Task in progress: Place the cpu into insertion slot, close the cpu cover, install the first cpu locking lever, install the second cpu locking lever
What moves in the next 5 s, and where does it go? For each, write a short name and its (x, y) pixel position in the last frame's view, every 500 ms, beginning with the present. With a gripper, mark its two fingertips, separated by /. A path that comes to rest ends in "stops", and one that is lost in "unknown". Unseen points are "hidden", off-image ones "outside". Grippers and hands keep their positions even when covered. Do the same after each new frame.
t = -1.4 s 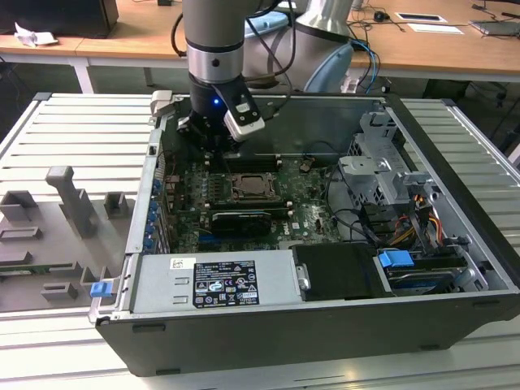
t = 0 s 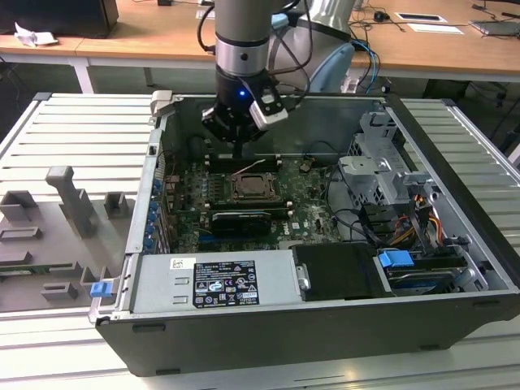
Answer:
gripper: (238, 160)/(237, 160) (246, 159)/(245, 159) (249, 159)/(249, 159) (249, 162)/(249, 162) (251, 164)/(251, 164) (252, 165)/(252, 165) (255, 166)/(255, 166) (257, 169)/(256, 169) stops

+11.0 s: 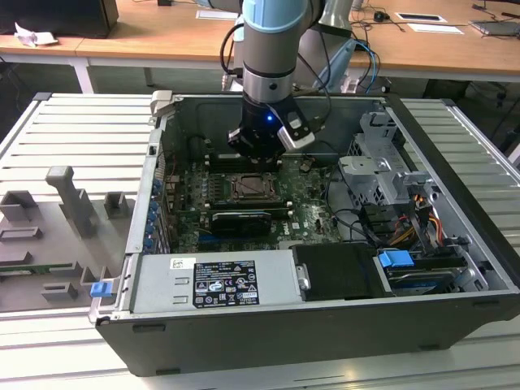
second metal cpu locking lever: (253, 189) (253, 189) (253, 189) (253, 189) (252, 190) (252, 191) (252, 193) (251, 194) (250, 197) stops
gripper: (260, 173)/(260, 173) (261, 163)/(261, 163) (262, 166)/(261, 166) (262, 172)/(262, 172) (263, 178)/(263, 178) (263, 185)/(263, 185) (258, 191)/(258, 191) (252, 195)/(251, 195) (247, 199)/(246, 199) (244, 203)/(244, 203) (240, 206)/(239, 206)

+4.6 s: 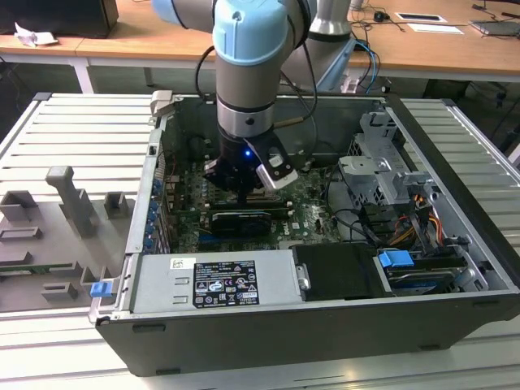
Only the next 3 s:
gripper: (243, 204)/(243, 204) (239, 206)/(238, 206) (233, 204)/(232, 204) (232, 204)/(232, 204) (231, 204)/(231, 204) (231, 201)/(230, 201) (231, 197)/(230, 197)

